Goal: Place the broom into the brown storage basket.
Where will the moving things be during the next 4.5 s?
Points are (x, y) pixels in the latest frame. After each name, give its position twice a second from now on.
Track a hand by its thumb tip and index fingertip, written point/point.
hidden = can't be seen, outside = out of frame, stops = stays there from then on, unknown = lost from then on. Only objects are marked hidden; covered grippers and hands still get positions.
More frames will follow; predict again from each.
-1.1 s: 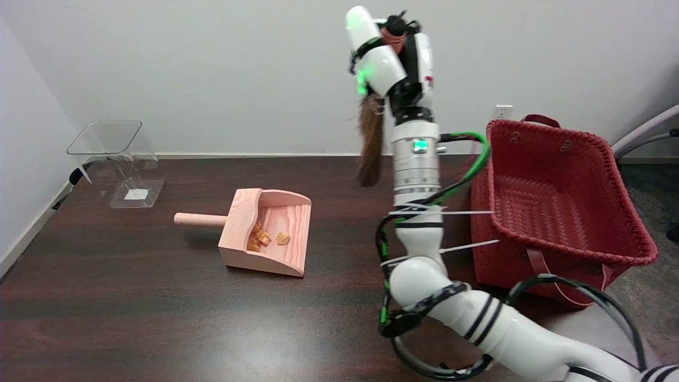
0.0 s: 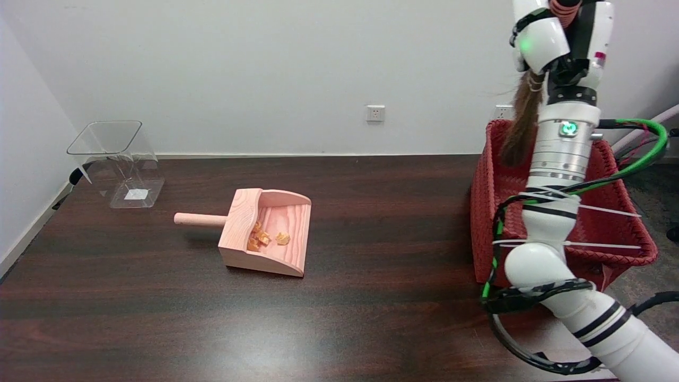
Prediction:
small brown broom: (536, 82) (551, 95) (547, 118) (534, 138) (520, 155) (509, 162) (503, 165) (501, 170) (501, 181) (503, 191)
white robot hand: (533, 0)/(561, 0) (537, 10)/(564, 13) (524, 37)/(546, 43) (506, 65)/(526, 70) (487, 90)/(509, 92) (474, 99)/(495, 101) (467, 104)/(487, 105) (459, 109)/(481, 101) (455, 114)/(479, 89) (471, 111)/(494, 76)

